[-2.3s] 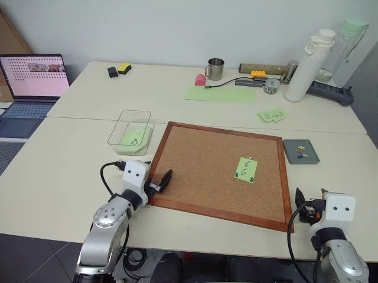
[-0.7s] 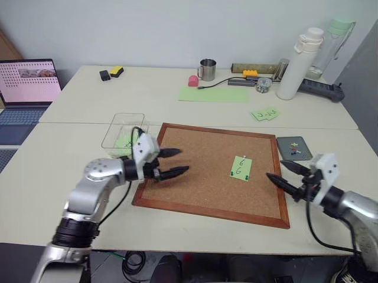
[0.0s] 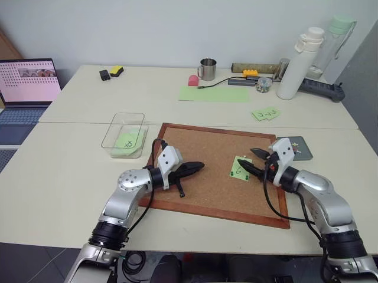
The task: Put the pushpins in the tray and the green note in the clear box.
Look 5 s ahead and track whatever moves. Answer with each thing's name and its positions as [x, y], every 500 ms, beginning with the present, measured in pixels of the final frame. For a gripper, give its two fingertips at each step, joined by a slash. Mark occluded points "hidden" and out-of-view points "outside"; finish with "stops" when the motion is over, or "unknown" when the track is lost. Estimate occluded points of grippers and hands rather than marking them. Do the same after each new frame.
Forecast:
white pushpin: [245, 157] [245, 157] hidden hidden hidden hidden hidden [294, 147] [294, 147] hidden hidden
left gripper: [204, 165]/[203, 163] [204, 171]/[203, 170] [203, 172]/[202, 170] [204, 172]/[202, 170] [203, 172]/[202, 170] [202, 172]/[201, 171] stops
right gripper: [237, 160]/[250, 149] [234, 158]/[243, 151] [237, 155]/[240, 152] [260, 137]/[262, 135] [275, 130]/[281, 127] [279, 135]/[292, 131] [264, 152]/[277, 145] [235, 176]/[244, 165] [238, 171]/[240, 168] [242, 158]/[244, 156] [279, 134]/[281, 133]

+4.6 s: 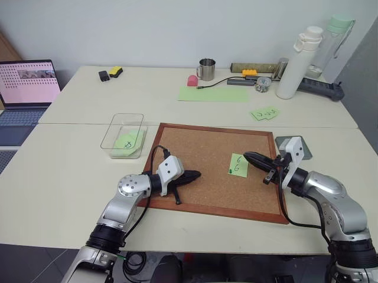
green note marked 6 6: [239, 165] [239, 165] [239, 165] [239, 165] [239, 165] [239, 165] [240, 155] [233, 151] [220, 149] [212, 150] [211, 153]
left gripper: [201, 175]/[200, 173] [201, 175]/[200, 173] [200, 176]/[199, 174] [200, 176]/[199, 174] [199, 176]/[199, 174] [199, 176]/[198, 174] [196, 162]/[193, 159] [209, 144]/[204, 142] [217, 152]/[213, 150] [217, 152]/[213, 150] [216, 155]/[213, 153]
right gripper: [243, 155]/[245, 153] [288, 129]/[290, 127] [284, 131]/[291, 129] [239, 156]/[247, 149] [219, 173]/[226, 164] [223, 170]/[226, 167] [225, 163]/[227, 160] [220, 167]/[221, 164] [207, 169]/[208, 166] [200, 171]/[201, 168] [200, 169]/[200, 165]

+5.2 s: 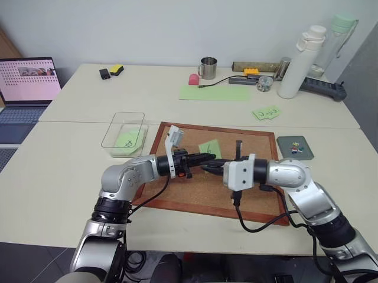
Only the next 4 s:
green note marked 6 6: [211, 154] [227, 160] [244, 161] [240, 150] [235, 139] [163, 115] [110, 110] [125, 129] [130, 137]
left gripper: [216, 156]/[213, 155] [231, 161]/[229, 159] [248, 164]/[246, 162] [244, 153]/[241, 151] [239, 142]/[236, 140] [169, 119]/[166, 117] [116, 114]/[113, 113] [136, 125]/[128, 121] [150, 122]/[133, 113]
right gripper: [201, 167]/[201, 163] [253, 151]/[254, 148] [300, 138]/[302, 136] [295, 137]/[299, 136] [290, 136]/[295, 135] [263, 133]/[273, 124] [238, 140]/[243, 127] [242, 147]/[248, 135] [251, 157]/[258, 145]

